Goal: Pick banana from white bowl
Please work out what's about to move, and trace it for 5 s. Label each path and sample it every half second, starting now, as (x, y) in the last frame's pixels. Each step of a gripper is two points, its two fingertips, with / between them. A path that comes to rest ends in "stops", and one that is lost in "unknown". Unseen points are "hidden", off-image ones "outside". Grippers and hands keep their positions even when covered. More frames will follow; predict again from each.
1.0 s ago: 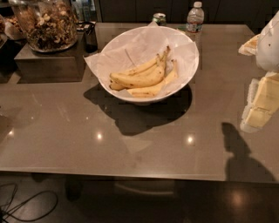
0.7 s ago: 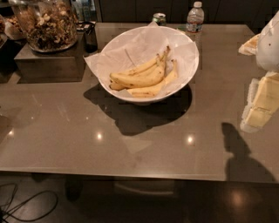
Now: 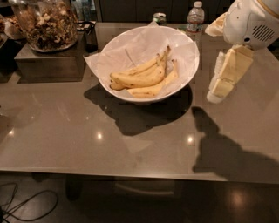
robot gripper: (213, 100)/(206, 31) (192, 82)/(184, 21) (180, 75)/(171, 19) (162, 75)/(155, 22) (154, 73)/(148, 27) (151, 73)/(146, 34) (144, 75)/(141, 43) (137, 78)/(136, 53) (133, 79)/(133, 58) (129, 83)/(130, 62) (128, 86)/(130, 67)

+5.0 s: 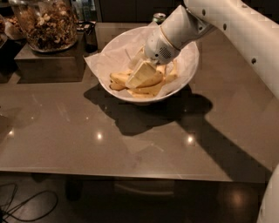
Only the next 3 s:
yellow banana: (143, 77) (142, 76) (142, 76) (143, 76) (144, 72) (149, 68) (160, 68)
robot gripper: (128, 86)/(130, 67) (127, 85)/(129, 69) (128, 84)/(130, 70) (131, 83)/(132, 71) (138, 77)/(139, 66) (150, 73)/(150, 60) (163, 75)/(166, 59)

